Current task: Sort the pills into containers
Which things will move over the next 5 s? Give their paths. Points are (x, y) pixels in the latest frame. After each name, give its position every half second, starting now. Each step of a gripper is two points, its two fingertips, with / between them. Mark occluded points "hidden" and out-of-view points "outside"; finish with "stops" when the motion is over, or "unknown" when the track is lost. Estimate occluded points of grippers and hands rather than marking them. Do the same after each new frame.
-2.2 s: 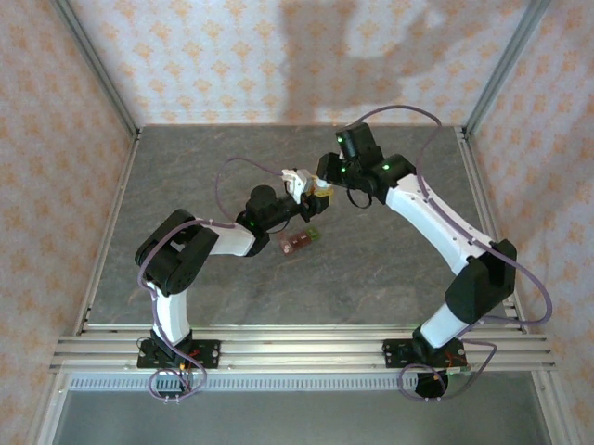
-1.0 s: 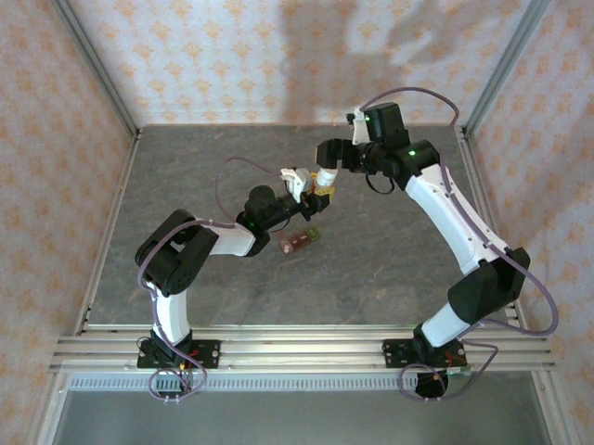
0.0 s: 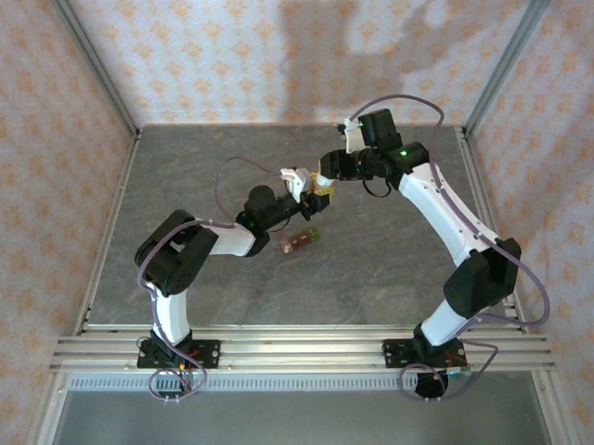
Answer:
robot's right gripper: (322, 169)/(334, 168) (324, 169)/(336, 174) (328, 153)/(353, 165) (325, 158)/(349, 156) (322, 171)/(339, 168) (323, 170)/(334, 170) (322, 168)/(341, 174) (333, 154)/(359, 160) (326, 166)/(347, 164) (324, 167)/(341, 165) (323, 166)/(336, 167)

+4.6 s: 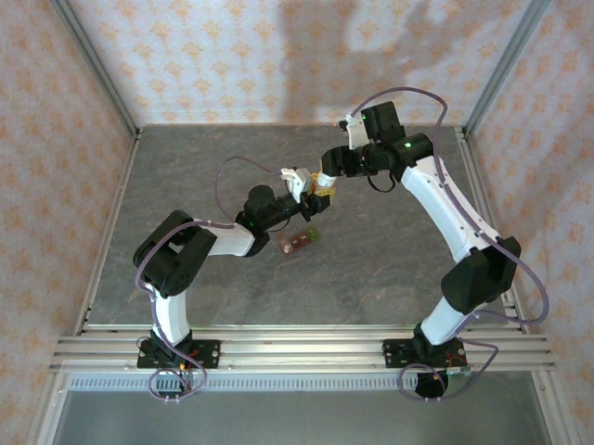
robot's right gripper: (324, 167)/(340, 166) (323, 166)/(335, 168) (328, 159)/(348, 167) (330, 152)/(355, 155) (322, 163)/(343, 164) (322, 167)/(335, 168) (324, 170)/(337, 176) (331, 151)/(356, 161) (323, 165)/(346, 165) (324, 172)/(343, 170) (323, 171)/(335, 171)

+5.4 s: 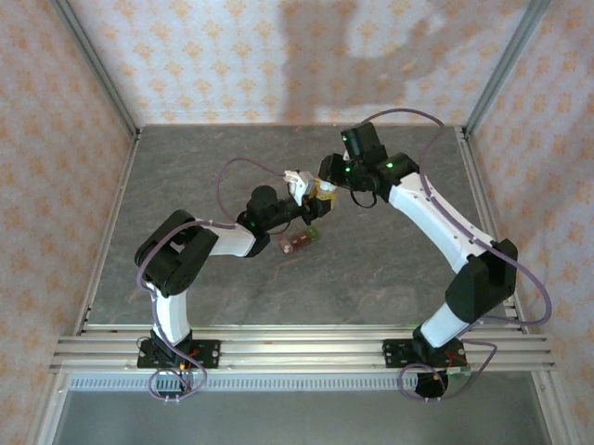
robot's right gripper: (324, 172)/(336, 176) (329, 149)/(355, 159) (322, 163)/(347, 159) (322, 170)/(340, 167) (326, 170)/(337, 170) (324, 170)/(340, 175) (327, 148)/(355, 155) (326, 164)/(348, 163) (323, 172)/(339, 171) (325, 173)/(336, 173) (323, 172)/(344, 179)

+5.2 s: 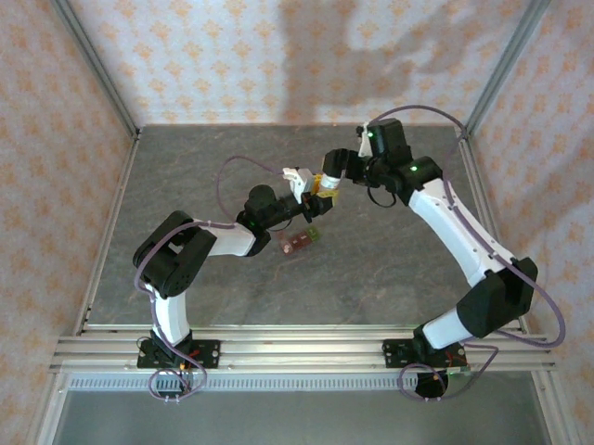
robot's right gripper: (327, 165)/(352, 170) (324, 167)/(347, 166) (327, 171)/(340, 171) (329, 172)/(339, 175) (329, 159)/(355, 170) (324, 169)/(347, 170) (323, 171)/(341, 171) stops

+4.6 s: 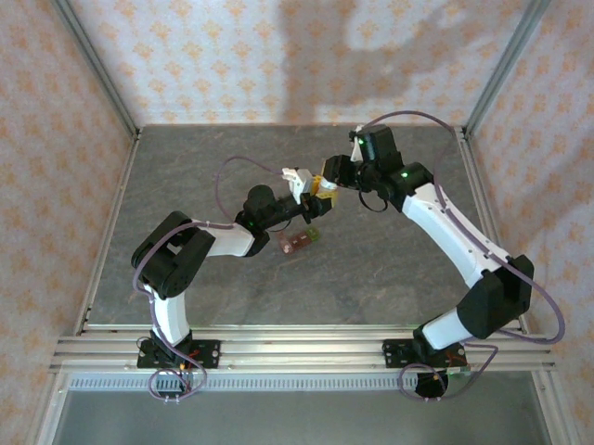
white pill bottle: (328, 183) (329, 183) (344, 191) (360, 199) (369, 205) (367, 208) (367, 215) (367, 214) (368, 214) hidden hidden
robot's left gripper: (329, 181)/(336, 191) (325, 178)/(338, 194) (307, 182)/(328, 204) (279, 178)/(308, 195) (264, 180)/(296, 191) (247, 189)/(280, 197) (242, 190)/(276, 194) (233, 192)/(267, 192) (228, 190)/(263, 188) (218, 188)/(252, 184) (225, 199)/(257, 195)
robot's right gripper: (327, 170)/(338, 172) (330, 168)/(341, 170) (353, 162)/(363, 166) (368, 182)/(379, 186) (371, 188)/(382, 191) (369, 193)/(379, 196) (366, 200)/(380, 204) (362, 200)/(383, 208) (358, 175)/(381, 184) (327, 172)/(350, 176) (308, 215)/(330, 215)

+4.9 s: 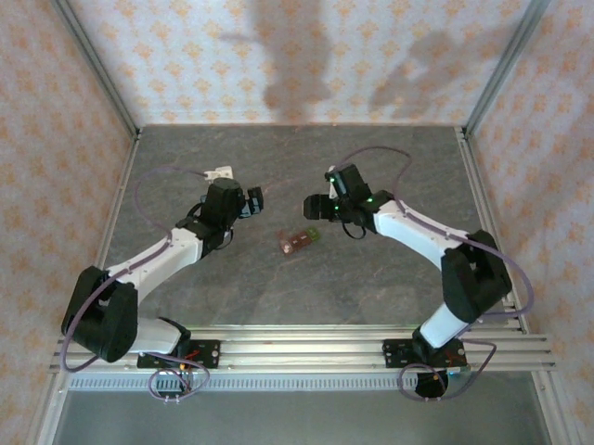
robot's left gripper: (221, 197)/(253, 192) (241, 212)/(262, 210) (256, 218)/(267, 218) (265, 223)/(274, 224) (275, 231)/(283, 232) (276, 239)/(284, 240) (278, 241)/(286, 243) (277, 245)/(285, 248) (279, 246)/(285, 248) (285, 245)/(288, 246) (286, 245)/(288, 246)
robot's right gripper: (308, 209)/(331, 209) (305, 231)/(326, 229) (305, 238)/(326, 235) stops

